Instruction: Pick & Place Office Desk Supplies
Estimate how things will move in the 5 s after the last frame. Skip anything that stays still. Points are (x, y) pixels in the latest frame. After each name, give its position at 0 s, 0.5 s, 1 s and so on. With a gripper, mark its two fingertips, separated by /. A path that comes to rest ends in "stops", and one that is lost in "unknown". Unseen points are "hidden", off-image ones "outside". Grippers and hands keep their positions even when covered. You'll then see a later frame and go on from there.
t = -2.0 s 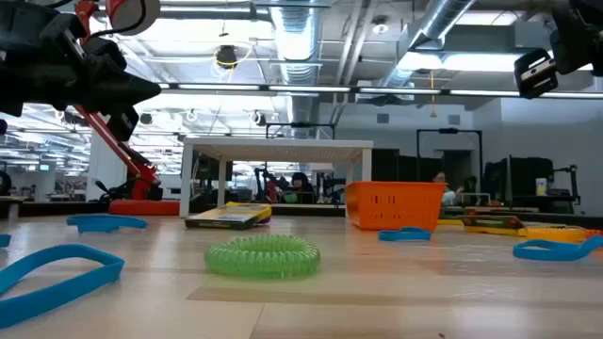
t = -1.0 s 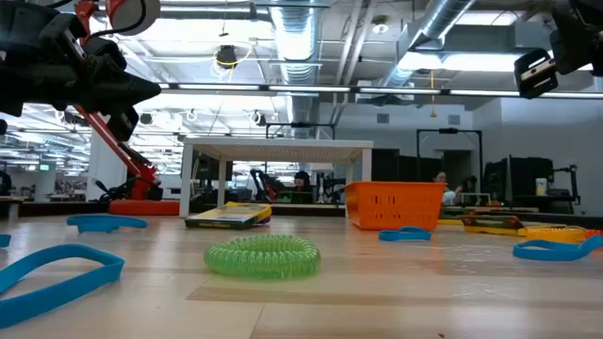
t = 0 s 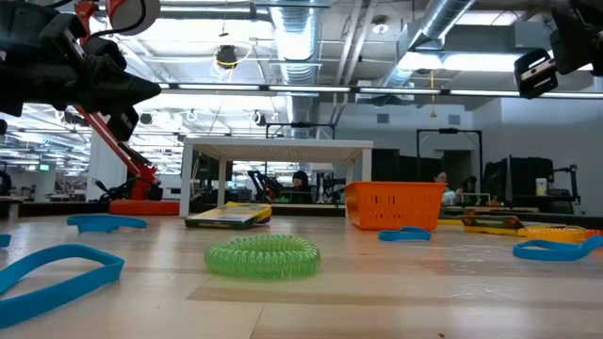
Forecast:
robot's left gripper: (160, 92)/(160, 92) (160, 92)/(160, 92) (160, 92)/(160, 92) (160, 92)/(160, 92) (163, 93)/(163, 93) (168, 72)/(168, 72) (164, 41)/(164, 41) (182, 104)/(181, 98) (224, 156)/(223, 131) (230, 169)/(248, 158) (214, 203)/(234, 195)
robot's right gripper: outside/(562, 7) outside/(562, 7) outside/(562, 7) (532, 19)/(520, 28) outside (554, 2)/(539, 10) (548, 40)/(535, 49) (494, 75)/(488, 82) (486, 76)/(481, 84) (485, 59)/(480, 67) (495, 48)/(488, 57)

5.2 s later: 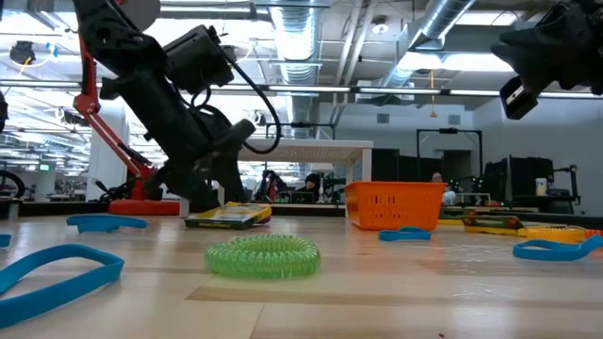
yellow crayon box: (229, 216) (230, 216) (234, 217) (242, 216) (251, 213) (282, 191) (300, 110) (313, 42) (330, 5) stops
robot's left gripper: (224, 213)/(245, 204) (231, 211)/(249, 203) (236, 209)/(242, 206) (243, 205)/(243, 205) (250, 199)/(250, 199) (289, 146)/(289, 146) (292, 50)/(292, 50) outside outside stops
robot's right gripper: (502, 37)/(494, 46) (504, 37)/(496, 46) (503, 38)/(496, 47) (503, 42)/(495, 51) (499, 46)/(492, 54) (502, 36)/(494, 45) (510, 16)/(495, 34) outside/(444, 21) outside/(373, 21) outside/(346, 2) outside/(338, 3)

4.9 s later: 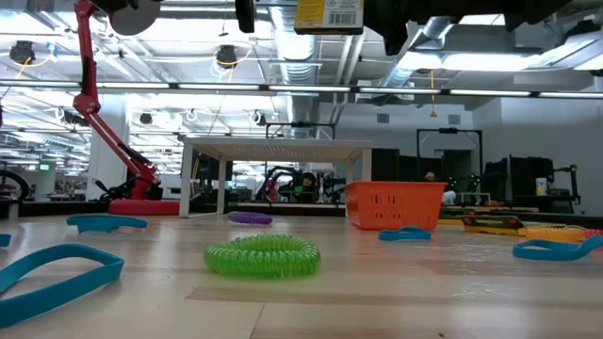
yellow crayon box: (331, 3) (330, 4) (336, 7) (379, 15) (459, 25) (538, 35) (595, 41) hidden hidden hidden hidden
robot's right gripper: outside/(338, 4) outside outside (392, 2)/(390, 6) (525, 36)/(523, 43) outside outside outside stops

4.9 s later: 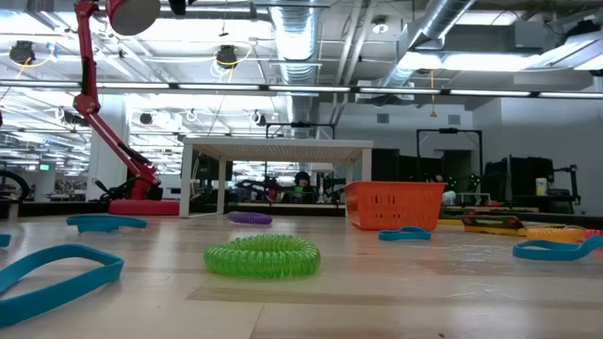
yellow crayon box: (496, 225) (496, 225) (496, 225) (496, 225) (496, 225) (496, 225) (496, 225) (498, 222) (514, 202) (553, 141) (580, 87)
robot's right gripper: outside outside outside outside (475, 141)/(484, 130) (490, 201)/(500, 187) (496, 231)/(509, 216) (505, 233)/(510, 226) (512, 197)/(512, 197) (568, 90)/(568, 90) outside

